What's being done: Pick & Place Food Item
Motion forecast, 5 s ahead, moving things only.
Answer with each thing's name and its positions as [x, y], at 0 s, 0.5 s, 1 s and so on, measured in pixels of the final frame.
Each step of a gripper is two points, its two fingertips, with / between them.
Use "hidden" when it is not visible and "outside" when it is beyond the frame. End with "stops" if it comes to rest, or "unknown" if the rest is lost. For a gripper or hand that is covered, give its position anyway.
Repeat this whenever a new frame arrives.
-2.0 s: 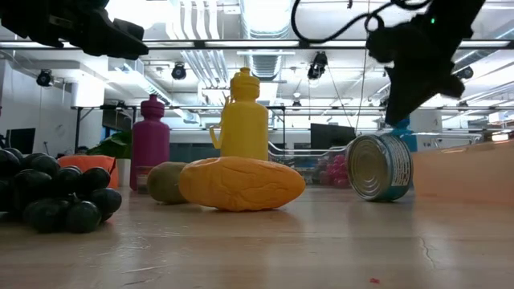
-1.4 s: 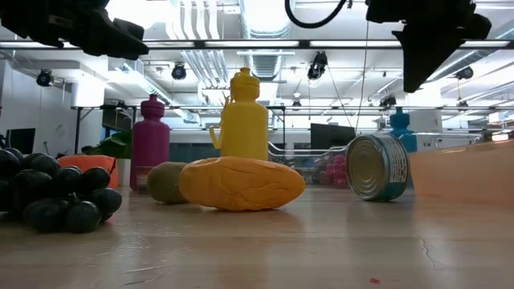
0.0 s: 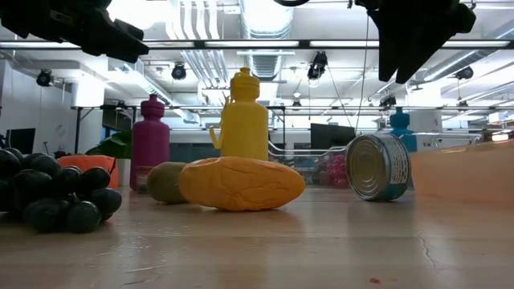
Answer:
tin can with teal label: [378, 167] [378, 167] [378, 167] [378, 167] [378, 167] [378, 167] [378, 167] [378, 167] [378, 166] [377, 162] [375, 141]
robot's left gripper: [148, 51]/[147, 51] [148, 51]/[147, 51] [148, 51]/[147, 51] [148, 52]/[147, 52] [146, 54]/[146, 54] [142, 62]/[141, 62] [142, 62]/[141, 62] [140, 66]/[139, 66] stops
robot's right gripper: [385, 81]/[401, 83] [376, 79]/[395, 83] [371, 83]/[395, 89] [370, 86]/[400, 91] [357, 117]/[397, 116] [349, 143]/[390, 136] [350, 158]/[392, 151] [354, 156]/[382, 152] [360, 155]/[376, 153] [361, 155]/[376, 153] [359, 131]/[374, 131]

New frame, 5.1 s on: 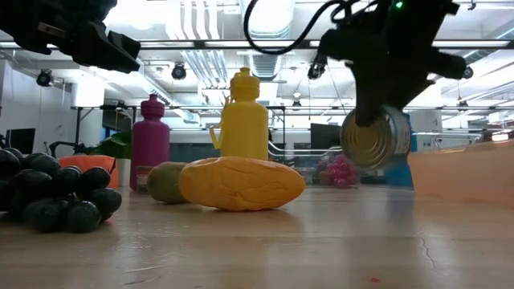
tin can with teal label: [375, 136] [397, 95] [435, 81] [482, 112] [505, 137] [511, 147] [512, 153] [512, 157] [508, 154] [506, 155] [504, 154]
robot's right gripper: [362, 124]/[377, 124] [377, 75]/[389, 79] [418, 60]/[431, 62] [483, 107]/[500, 106] outside outside [510, 135]/outside [510, 141]/outside [503, 142]/outside [501, 146]/outside [498, 145]/outside

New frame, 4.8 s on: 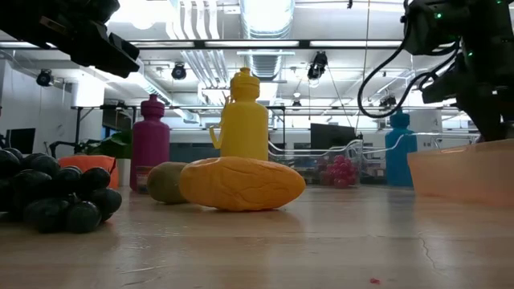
robot's left gripper: [138, 69]/[137, 69] [138, 69]/[137, 69] [138, 69]/[137, 69] [138, 69]/[137, 69] [138, 69]/[137, 69] [138, 69]/[137, 69] [138, 69]/[137, 68] [150, 47]/[149, 46] [175, 33]/[175, 33] [199, 48]/[198, 47] [205, 94]/[202, 93]
robot's right gripper: [498, 145]/outside [498, 145]/outside [501, 146]/outside [500, 147]/outside [496, 147]/outside [492, 136]/outside [426, 99]/[448, 99] [399, 78]/[417, 83] [370, 55]/[382, 65] [371, 65]/[380, 75] [370, 65]/[380, 76]

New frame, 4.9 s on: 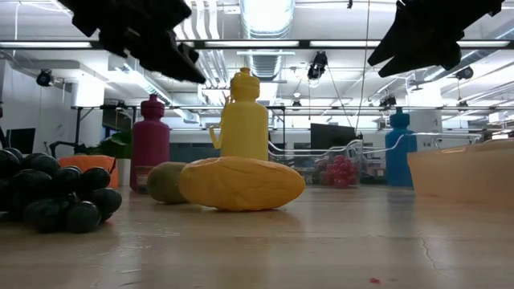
yellow water bottle: [244, 138] [244, 138] [257, 138] [270, 139] [284, 139] [298, 140] [304, 140] stops
robot's left gripper: [205, 83]/[202, 82] [208, 129]/[206, 129] [229, 150]/[228, 150] [254, 146]/[253, 147] [251, 154]/[250, 155] [281, 164]/[281, 165] [289, 157]/[289, 158] [248, 110]/[248, 110] [212, 76]/[211, 75] [210, 73]/[209, 72] [210, 72]/[209, 72]
robot's right gripper: [370, 64]/[380, 75] [371, 70]/[380, 80] [371, 71]/[381, 81] [372, 72]/[381, 81] [371, 72]/[381, 81] [371, 71]/[380, 81] [368, 69]/[378, 78] [356, 55]/[364, 64] [334, 58]/[344, 65] [306, 67]/[318, 72] [291, 76]/[304, 83]

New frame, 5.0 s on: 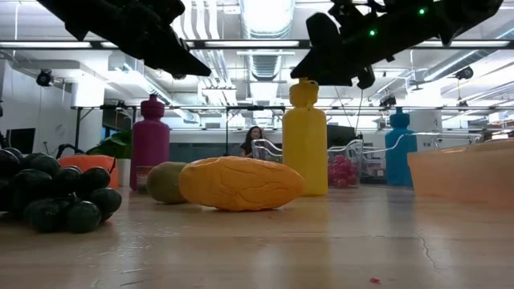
yellow water bottle: [304, 140] [304, 140] [302, 136] [301, 126] [300, 116] [332, 79] [350, 74] [361, 85] [369, 97] [379, 113] [380, 126]
robot's right gripper: [291, 76]/[304, 83] [292, 78]/[301, 83] [294, 80]/[297, 81] [294, 80]/[297, 82] [295, 55]/[299, 57] [331, 26]/[335, 28] [350, 28]/[354, 29] [358, 43]/[362, 43] [365, 55]/[370, 56] [373, 73]/[377, 73] [367, 88]/[372, 88]

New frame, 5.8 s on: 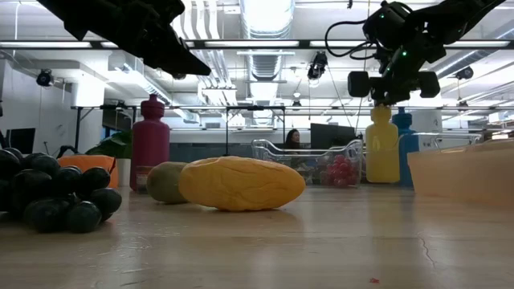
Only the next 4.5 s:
robot's left gripper: [210, 71]/[209, 71] [210, 71]/[209, 71] [210, 71]/[209, 71] [210, 71]/[209, 71] [210, 71]/[209, 70] [211, 68]/[210, 69] [213, 64]/[212, 64] [214, 70]/[212, 67] [223, 96]/[223, 96] [221, 130]/[226, 131]
robot's right gripper: [375, 105]/[380, 105] [374, 105]/[381, 105] [372, 106]/[384, 107] [366, 83]/[380, 85] [346, 75]/[354, 76] [327, 69]/[328, 70] [320, 62]/[321, 62] stops

